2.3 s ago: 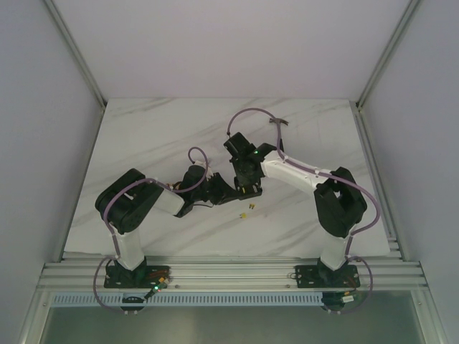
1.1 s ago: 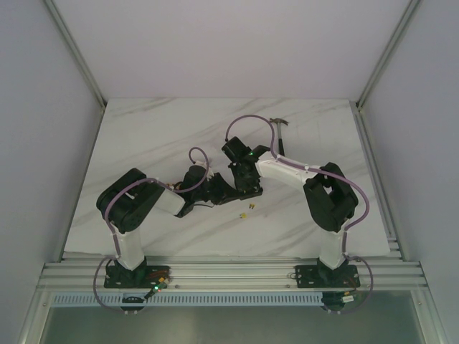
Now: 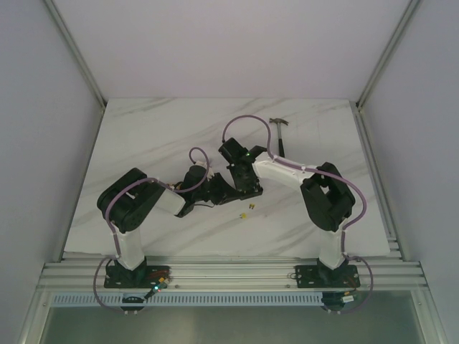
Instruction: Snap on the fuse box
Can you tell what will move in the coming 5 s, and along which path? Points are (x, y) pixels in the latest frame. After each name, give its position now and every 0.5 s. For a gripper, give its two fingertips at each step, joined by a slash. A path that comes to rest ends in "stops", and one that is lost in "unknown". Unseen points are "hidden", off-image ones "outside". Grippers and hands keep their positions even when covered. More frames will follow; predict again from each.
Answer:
robot's left gripper: (239, 196)/(241, 195) (233, 195)/(236, 193) (218, 200)/(226, 194) (201, 198)/(217, 190) (190, 199)/(208, 190) (190, 202)/(208, 193) (190, 202)/(208, 194) (190, 203)/(208, 194) (190, 203)/(208, 194) (191, 203)/(209, 195) (206, 200)/(223, 195)
robot's right gripper: (244, 191)/(245, 191) (238, 187)/(241, 186) (237, 191)/(244, 188) (234, 211)/(242, 207) (231, 214)/(237, 211) (236, 220)/(242, 217) (245, 222)/(254, 218) (241, 213)/(252, 210) (243, 214)/(252, 213) (245, 214)/(250, 213) (243, 201)/(248, 200)

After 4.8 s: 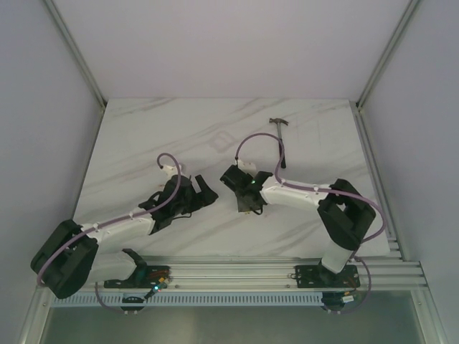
yellow blade fuse: (247, 212) hidden hidden hidden hidden hidden (235, 182) (238, 187) stops
robot's left gripper: (198, 202)/(216, 195) (220, 198)/(230, 196) (230, 192)/(236, 192) (235, 188)/(239, 188) (237, 188)/(237, 188) (237, 186)/(237, 186) (233, 183)/(233, 183) (238, 189)/(238, 189) (238, 191)/(238, 191) (238, 192)/(238, 192) (235, 184)/(237, 187)
robot's right gripper: (244, 209)/(249, 208) (240, 187)/(245, 188) (239, 185)/(244, 186) (237, 183)/(241, 184) (236, 184)/(241, 184) (237, 181)/(244, 181) (249, 170)/(257, 167) (240, 187)/(243, 180) (239, 191)/(240, 185) (239, 189)/(239, 189) (240, 184)/(240, 184)

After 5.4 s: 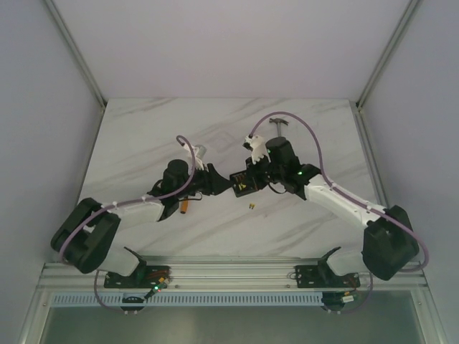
robot's left gripper: (226, 182)/(233, 183) (229, 191)/(236, 189) (233, 195)/(237, 193) stops

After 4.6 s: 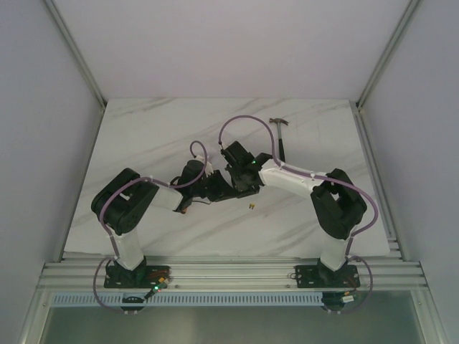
robot's left gripper: (236, 195)/(238, 194) (236, 195)/(238, 194) (236, 195)/(238, 194) (236, 195)/(238, 194) (236, 195)/(238, 194) (233, 195)/(236, 193) (223, 194)/(229, 191) (211, 193)/(225, 187) (206, 195)/(222, 188) stops
robot's right gripper: (241, 186)/(243, 185) (243, 183)/(246, 182) (244, 186)/(245, 186) (244, 187)/(244, 187) (245, 189)/(245, 189) (242, 187)/(242, 187) (241, 185)/(249, 182) (251, 199)/(262, 196) (248, 203)/(258, 200) stops

